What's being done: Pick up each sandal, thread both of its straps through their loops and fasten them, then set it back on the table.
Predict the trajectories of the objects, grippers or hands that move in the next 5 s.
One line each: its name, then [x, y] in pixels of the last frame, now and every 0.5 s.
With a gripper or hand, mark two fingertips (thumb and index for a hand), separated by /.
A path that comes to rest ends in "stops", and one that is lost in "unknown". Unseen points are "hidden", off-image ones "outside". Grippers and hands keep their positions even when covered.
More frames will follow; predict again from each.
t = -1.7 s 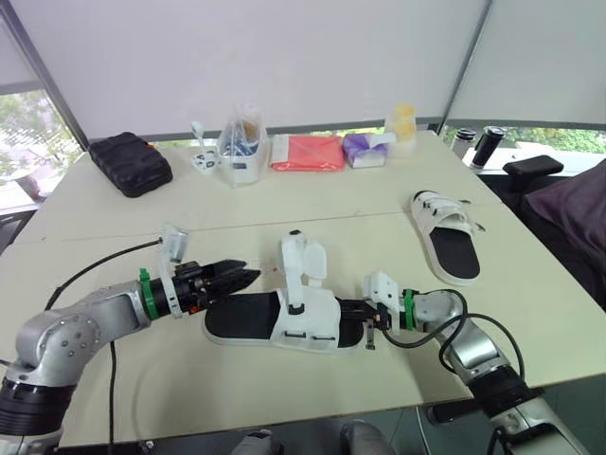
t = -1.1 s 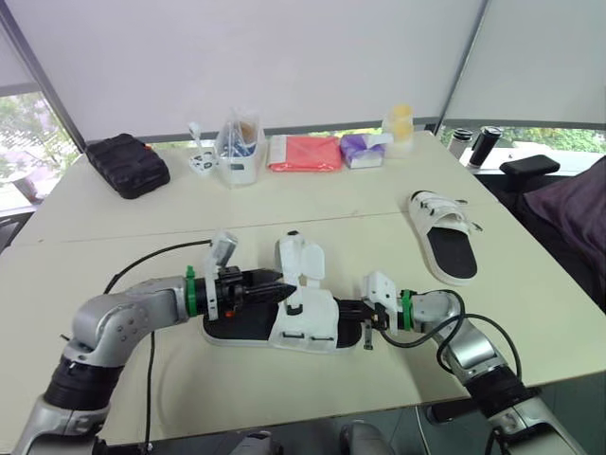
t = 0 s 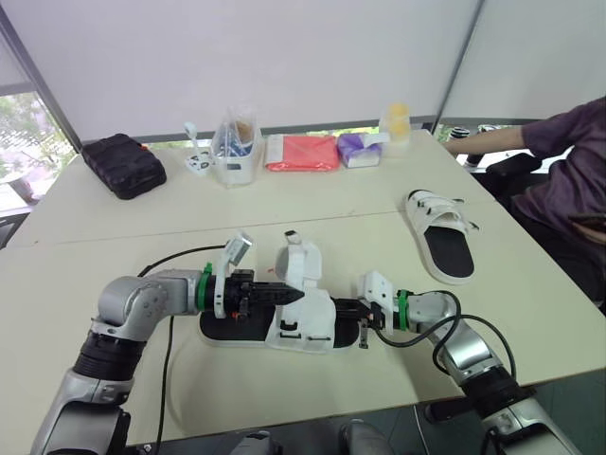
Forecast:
left gripper: [305, 295]/[302, 292] [305, 299]/[303, 296] [306, 302]/[303, 300] [301, 315]/[298, 313] [299, 326]/[296, 324] [287, 318]/[275, 313] [287, 357]/[276, 333] [288, 396]/[277, 353] [292, 372]/[290, 368] [272, 416]/[270, 410] [280, 355]/[277, 349]
hand on the left: [445, 152]/[439, 148] [440, 145]/[434, 141] [436, 138]/[429, 134] [443, 136]/[432, 131] outside outside outside [551, 213]/[544, 228] [573, 199]/[572, 209] [572, 197]/[567, 208] [568, 203]/[562, 212]
hand on the right: [595, 219]/[572, 225] [597, 218]/[571, 226] [599, 217]/[570, 227] [584, 215]/[562, 223] [579, 211]/[553, 215] [580, 212]/[555, 214] [585, 223]/[563, 227] [591, 234]/[572, 239] outside outside outside

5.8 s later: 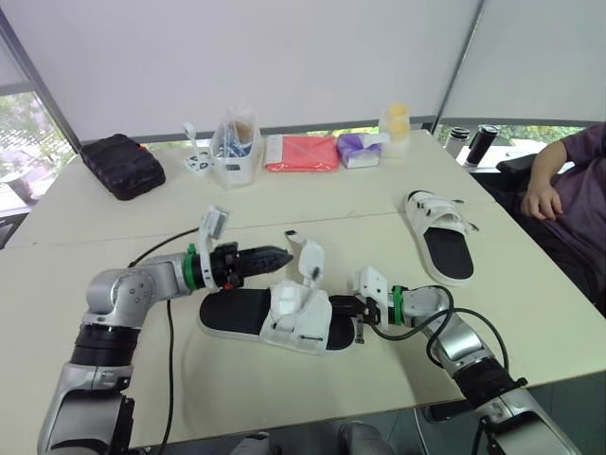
left gripper: [294, 257]/[288, 251] [311, 290]/[310, 275] [329, 323]/[332, 299] [332, 320]/[335, 302] [336, 317]/[338, 306] [336, 324]/[342, 312] [331, 346]/[346, 323] [330, 361]/[349, 332] [344, 344]/[346, 340] [351, 309]/[352, 305] [334, 301]/[328, 270]

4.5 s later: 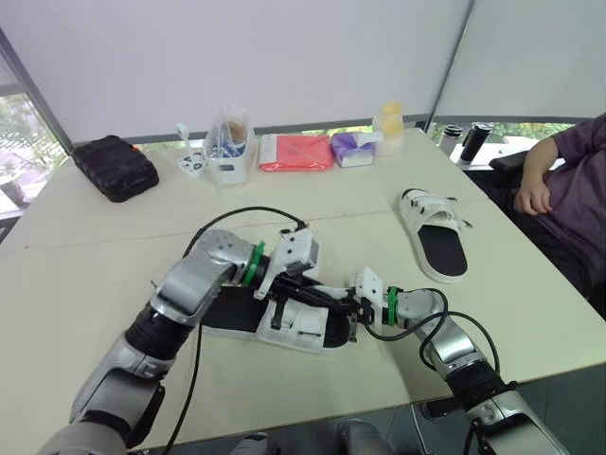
left gripper: [351, 309]/[352, 305] [334, 301]/[328, 270] [330, 303]/[324, 269] [327, 309]/[326, 279] [330, 309]/[333, 294] [327, 279]/[327, 275] [311, 250]/[310, 246] [294, 250]/[292, 246] [285, 264]/[278, 255] [289, 257]/[274, 244] [311, 240]/[304, 238]

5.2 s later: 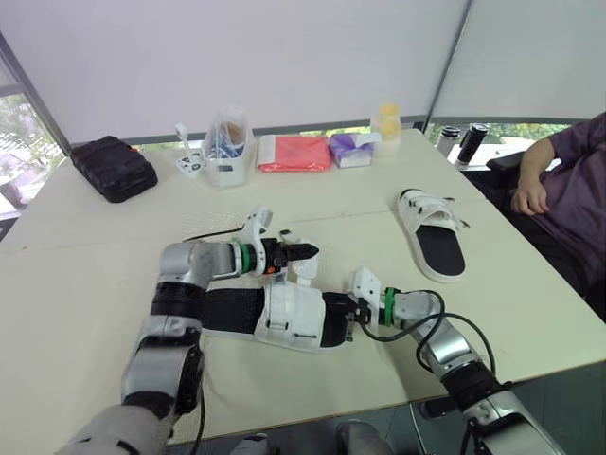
left gripper: [320, 250]/[315, 247] [318, 264]/[314, 261] [316, 277]/[313, 274] [314, 291]/[311, 288] [317, 287]/[298, 305] [273, 290]/[269, 243] [284, 342]/[280, 291] [288, 343]/[284, 295] [290, 353]/[287, 305] [291, 373]/[288, 324] [291, 390]/[286, 345]
hand on the left: [548, 209]/[541, 213] [549, 210]/[542, 214] [550, 211]/[543, 215] [551, 212]/[544, 216] [552, 212]/[544, 216] [544, 208]/[536, 212] [543, 209]/[535, 212] [543, 209]/[535, 214] [539, 213]/[530, 217] [533, 217]/[524, 220] [534, 214]/[525, 217]

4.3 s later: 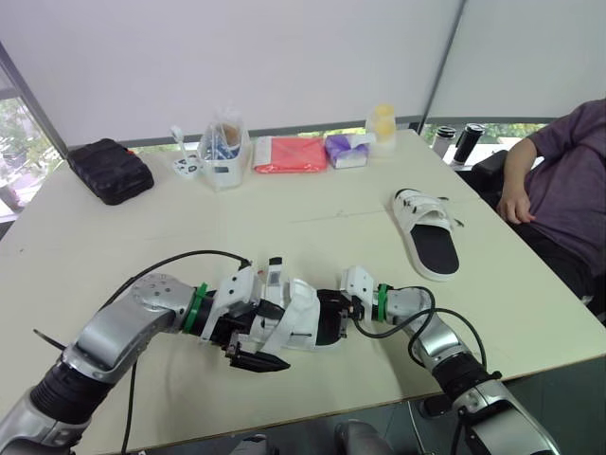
left gripper: [291, 366]/[289, 316] [291, 383]/[287, 336] [291, 401]/[285, 357] [323, 371]/[314, 349] [323, 332]/[320, 328] [320, 295]/[317, 292] [319, 289]/[316, 287] [319, 289]/[316, 287] [316, 304]/[314, 301] [313, 320]/[310, 317] [299, 348]/[293, 327]

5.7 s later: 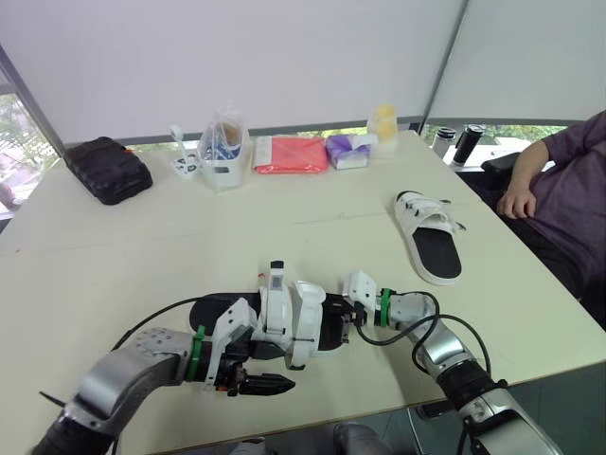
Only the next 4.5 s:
left gripper: [295, 384]/[287, 353] [313, 371]/[309, 363] [301, 387]/[299, 381] [329, 321]/[328, 317] [330, 301]/[328, 298] [325, 291]/[324, 287] [321, 280]/[319, 276] [318, 272]/[315, 268] [317, 273]/[313, 264] [300, 301]/[292, 275]
hand on the left: [532, 214]/[523, 218] [541, 218]/[532, 221] [537, 212]/[527, 215] [538, 212]/[527, 215] [538, 213]/[528, 216] [539, 215]/[529, 218] [540, 216]/[530, 219] [541, 217]/[531, 220] [543, 219]/[532, 222] [545, 219]/[535, 222]

